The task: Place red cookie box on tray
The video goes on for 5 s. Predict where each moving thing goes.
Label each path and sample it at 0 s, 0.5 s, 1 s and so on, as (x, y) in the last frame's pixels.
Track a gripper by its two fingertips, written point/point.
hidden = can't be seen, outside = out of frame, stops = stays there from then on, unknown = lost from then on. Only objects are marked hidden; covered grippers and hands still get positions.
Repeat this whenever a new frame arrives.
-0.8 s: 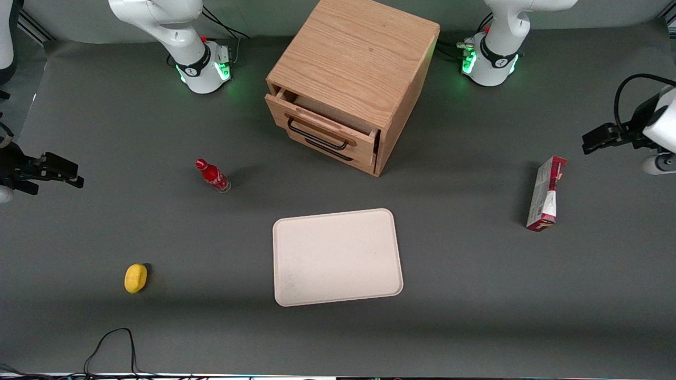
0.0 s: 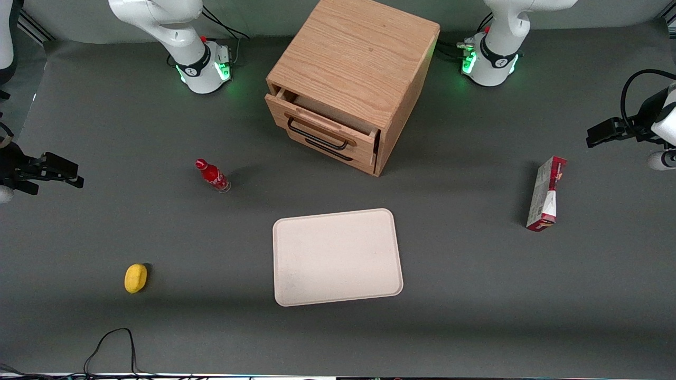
red cookie box: (546, 194) (546, 194) (546, 194) (546, 194) (546, 194) (546, 194) (546, 194) (546, 194) (549, 193) (558, 189) (568, 171)
gripper: (589, 144)/(634, 138) (640, 118)/outside (656, 106)/outside (621, 126)/(667, 133) (571, 162)/(606, 171) (552, 179)/(584, 188) (543, 183)/(573, 191) (539, 184)/(568, 192) (547, 188)/(552, 190) (561, 183)/(562, 183) (631, 140)/(633, 140)

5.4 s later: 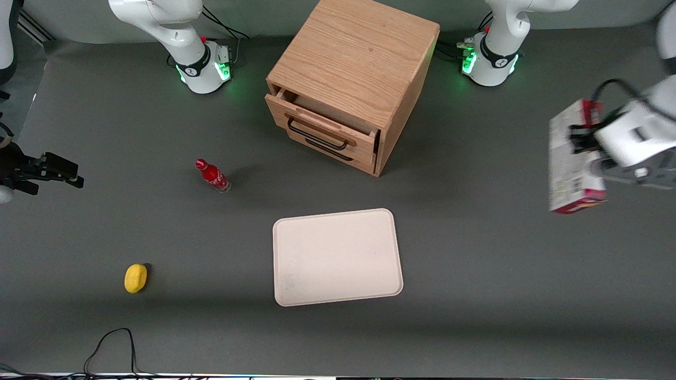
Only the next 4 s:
red cookie box: (577, 157) (464, 201) (395, 240) (383, 243) stops
gripper: (574, 150)/(575, 151) (429, 217)/(430, 217) (387, 239)/(388, 238) (381, 239)/(382, 239) (378, 240)/(386, 239) (374, 236)/(405, 232) (494, 201)/(535, 198) (587, 146)/(630, 142) unknown

